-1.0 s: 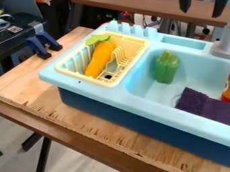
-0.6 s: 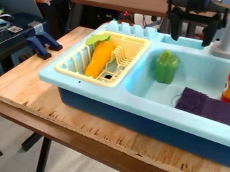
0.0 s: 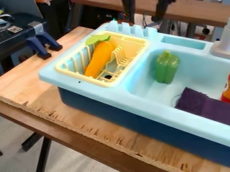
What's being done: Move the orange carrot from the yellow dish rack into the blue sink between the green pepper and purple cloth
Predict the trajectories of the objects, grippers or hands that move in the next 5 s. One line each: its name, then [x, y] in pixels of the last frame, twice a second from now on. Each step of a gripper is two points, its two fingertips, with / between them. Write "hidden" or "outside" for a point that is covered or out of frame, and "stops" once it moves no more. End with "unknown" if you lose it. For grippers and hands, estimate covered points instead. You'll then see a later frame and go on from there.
orange toy carrot: [100, 57] [100, 57] [100, 57] [100, 57] [98, 57] [98, 56] [105, 48] [113, 40] [143, 33] [184, 44] [192, 66]
black robot gripper: [130, 23]/[157, 22] [109, 36]/[135, 43] [98, 50]/[123, 57] [98, 55]/[122, 62] [95, 59]/[118, 66] [87, 62]/[110, 68] [97, 54]/[115, 59] [107, 46]/[119, 50] [135, 40]/[149, 42] [174, 50]/[189, 52] [182, 72]/[197, 76]

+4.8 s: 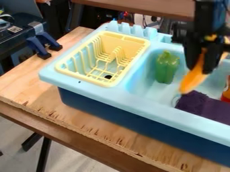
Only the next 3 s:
orange toy carrot: [202, 64] [178, 69] [179, 77] [188, 88] [182, 89] [173, 87] [173, 87]
green bell pepper: [167, 68] [167, 68] [166, 67] [166, 67] [164, 66] [161, 65] [161, 66]
black robot gripper: [191, 70]/[206, 74] [169, 74]/[183, 79] [170, 82]/[183, 87] [178, 92]/[192, 99] [169, 92]/[190, 99] [161, 88]/[189, 96] [169, 85]/[199, 94]

